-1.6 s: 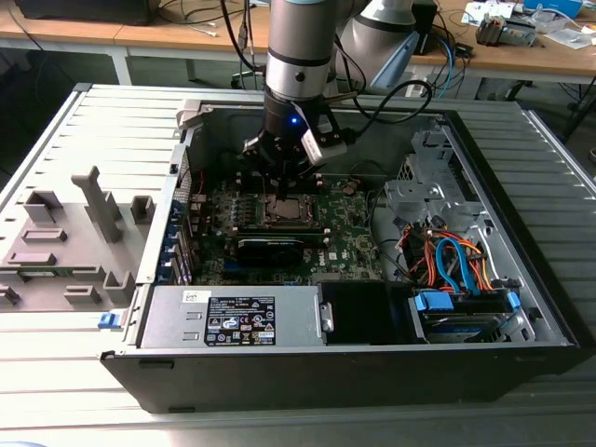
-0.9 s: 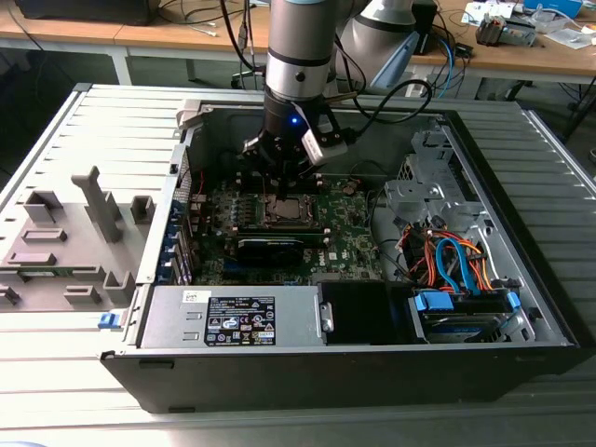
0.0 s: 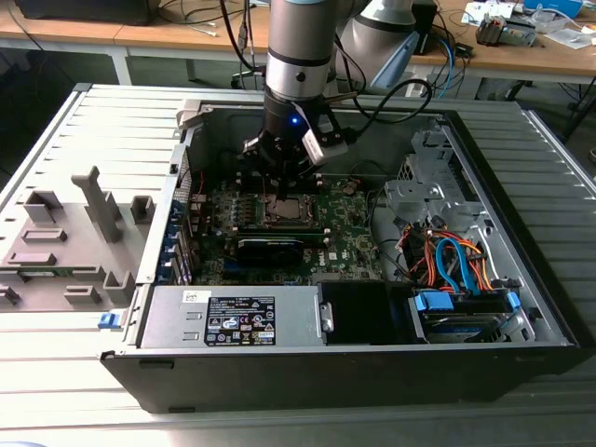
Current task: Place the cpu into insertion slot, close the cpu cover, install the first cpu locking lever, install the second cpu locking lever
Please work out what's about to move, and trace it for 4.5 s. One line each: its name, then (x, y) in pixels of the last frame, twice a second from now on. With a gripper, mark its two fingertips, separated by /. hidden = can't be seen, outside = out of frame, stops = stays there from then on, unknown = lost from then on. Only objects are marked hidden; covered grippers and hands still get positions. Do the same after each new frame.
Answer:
gripper: (282, 197)/(281, 197) (282, 197)/(281, 197) (282, 197)/(282, 197) (282, 194)/(282, 194) (284, 193)/(284, 193) (287, 192)/(287, 192) (285, 190)/(285, 190) (279, 190)/(279, 190) (268, 190)/(268, 190) (258, 189)/(258, 189)

